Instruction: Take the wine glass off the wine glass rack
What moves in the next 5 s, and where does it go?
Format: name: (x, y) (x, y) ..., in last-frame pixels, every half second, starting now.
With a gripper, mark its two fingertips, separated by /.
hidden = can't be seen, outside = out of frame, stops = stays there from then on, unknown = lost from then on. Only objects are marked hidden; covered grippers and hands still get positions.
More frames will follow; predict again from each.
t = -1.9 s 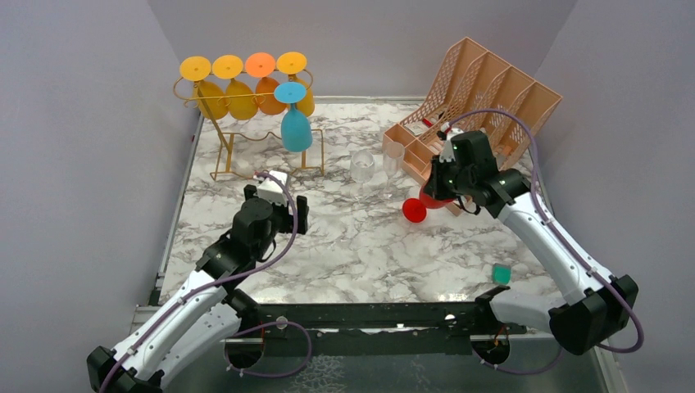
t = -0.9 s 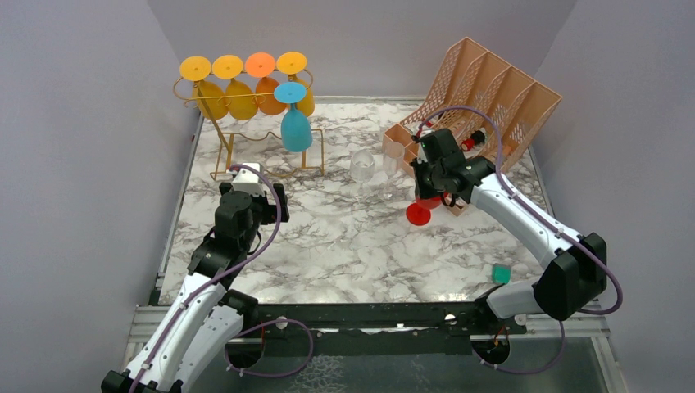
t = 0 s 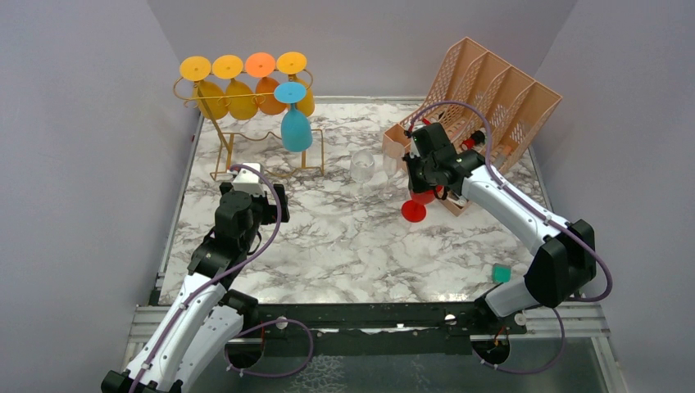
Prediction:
robot's left gripper: (251, 194)/(285, 196) (251, 194)/(285, 196) (252, 194)/(285, 196) (253, 194)/(286, 196) (262, 197)/(294, 198) (273, 176)/(301, 170) (272, 136)/(287, 124) (273, 115)/(280, 100) (272, 99)/(277, 87) (273, 98)/(277, 88) (281, 105)/(285, 92)
robot's right gripper: (410, 187)/(412, 187) (408, 186)/(410, 185) (405, 181)/(410, 180) (410, 171)/(418, 169) (398, 199)/(413, 195) (396, 203)/(408, 199) (401, 203)/(414, 199) stops

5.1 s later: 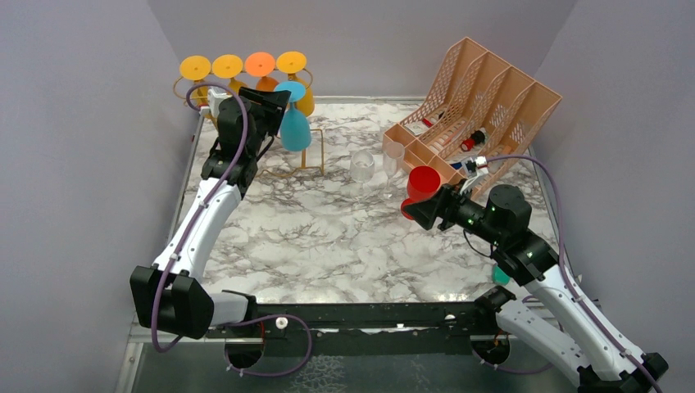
blue wine glass: (293, 117) (294, 117) (296, 117) (287, 117) (289, 116) (292, 122) (296, 135) (303, 162) (317, 186) (339, 209) (359, 225)
robot's left gripper: (282, 105)/(286, 91) (278, 102)/(280, 91) (280, 97)/(280, 94) (278, 93)/(278, 93) (278, 92)/(278, 92) (280, 95)/(280, 95) (281, 102)/(281, 102) (287, 131)/(287, 131) (315, 180)/(315, 180) (342, 210)/(342, 210) (359, 225)/(359, 225)
robot's right gripper: (404, 207)/(418, 202) (404, 207)/(418, 202) (405, 207)/(419, 202) (405, 207)/(419, 202) (405, 207)/(419, 202) (405, 207)/(419, 202) (404, 207)/(419, 202) (404, 207)/(418, 203) (399, 209)/(410, 202) (384, 222)/(389, 216) (372, 227)/(374, 223)

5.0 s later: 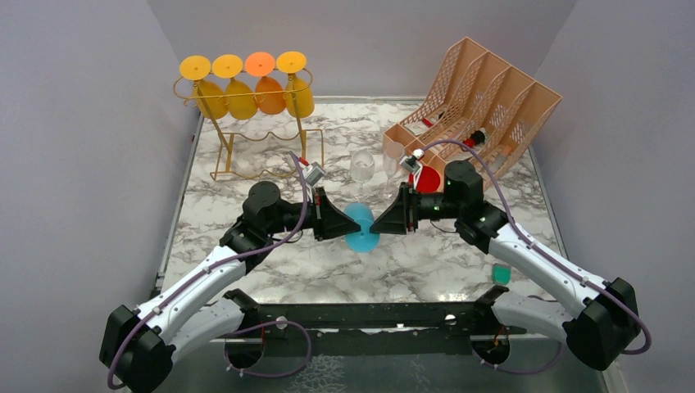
blue wine glass: (361, 226) (362, 227) (363, 229) (365, 225) (361, 224) (357, 226) (359, 229) (363, 235) (365, 239) stops
robot's left gripper: (361, 226)/(361, 226) (360, 224)/(363, 229) (357, 234)/(360, 239) (363, 241)/(363, 241) (354, 250)/(354, 250) (343, 265)/(343, 265) (342, 270)/(342, 270) (341, 275)/(341, 275) (340, 278)/(340, 278) (340, 278)/(340, 278) (342, 263)/(338, 286)
robot's right gripper: (370, 229)/(372, 226) (371, 230)/(371, 230) (371, 230)/(371, 230) (372, 232)/(372, 231) (375, 227)/(378, 220) (383, 196)/(397, 189) (367, 210)/(377, 203) (364, 217)/(366, 213) (368, 224)/(367, 221) (370, 225)/(370, 225) (369, 226)/(369, 226)

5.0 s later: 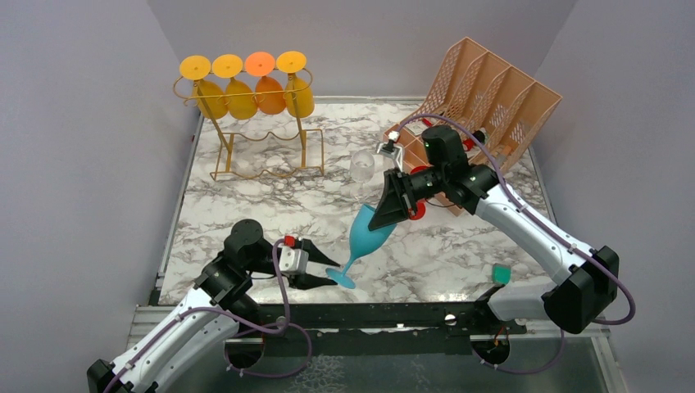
blue wine glass: (366, 240) (371, 230) (388, 215) (389, 212) (391, 208) stops
robot's left gripper: (341, 267)/(339, 283) (338, 244)/(340, 281) (316, 208)/(339, 229) (293, 205)/(323, 212) (283, 207)/(313, 210) (282, 207)/(312, 210) (282, 208)/(312, 211) (282, 209)/(312, 213) (268, 201)/(300, 201) (230, 189)/(259, 177) (201, 177)/(229, 164)
robot's right gripper: (369, 226)/(369, 226) (371, 223)/(371, 223) (382, 211)/(382, 211) (379, 213)/(379, 213) (379, 209)/(379, 209) (376, 208)/(376, 208) (379, 204)/(379, 204) (380, 202)/(382, 201) (375, 199)/(382, 194) (373, 194)/(389, 182) (386, 200)/(408, 182)

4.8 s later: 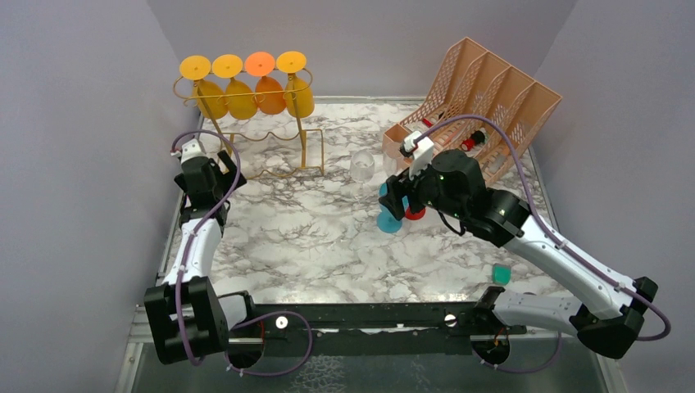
gold wire wine glass rack: (257, 126) (257, 126) (257, 126) (261, 129) (267, 134) (276, 139) (277, 140) (278, 140) (279, 142) (286, 143) (297, 147)
yellow wine glass: (205, 89) (205, 89) (205, 89) (208, 96) (212, 108) (219, 119) (222, 122) (223, 123) (224, 124) (233, 130) (246, 139)
yellow wine glass: (236, 89) (236, 89) (236, 89) (238, 94) (243, 101) (250, 109) (252, 110) (253, 111) (255, 111) (262, 115) (272, 122)
orange wine glass: (266, 85) (266, 85) (266, 85) (269, 87) (273, 92) (279, 96) (281, 96) (281, 97) (282, 97) (287, 99) (293, 102)
yellow wine glass: (296, 86) (296, 86) (296, 86) (300, 87) (303, 88) (307, 88) (308, 88) (308, 88) (310, 88) stops
robot's left gripper: (208, 185)/(236, 170) (200, 172)/(227, 162) (211, 169)/(234, 162) (218, 174)/(240, 168) (230, 187)/(250, 179) (248, 193)/(267, 184) (260, 195)/(280, 187) (254, 198)/(276, 189) (251, 204)/(274, 193) (267, 214)/(288, 204) (290, 214)/(311, 206)
robot's right gripper: (381, 198)/(402, 181) (392, 203)/(415, 184) (395, 204)/(418, 186) (394, 206)/(417, 188) (396, 206)/(419, 188) (398, 205)/(421, 188) (406, 209)/(429, 193) (406, 211)/(429, 195) (404, 211)/(427, 195) stops

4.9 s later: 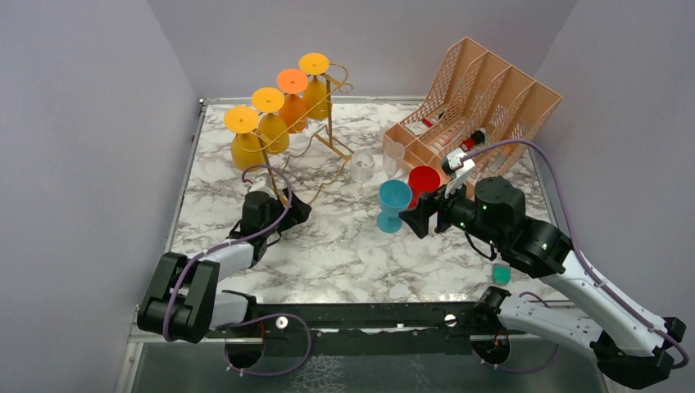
yellow wine glass: (245, 139) (247, 140) (249, 142) (250, 142) (250, 142) (250, 142) (247, 142) (242, 140) (229, 130) (229, 125) (223, 120)
robot's left gripper: (289, 214)/(310, 206) (287, 215)/(311, 207) (267, 222)/(292, 212) (223, 193)/(254, 175) (162, 160)/(197, 138) (211, 104)/(237, 95) (226, 119)/(241, 113) (233, 120)/(238, 118) (234, 111)/(234, 111) (235, 108)/(235, 108) (233, 104)/(233, 104)

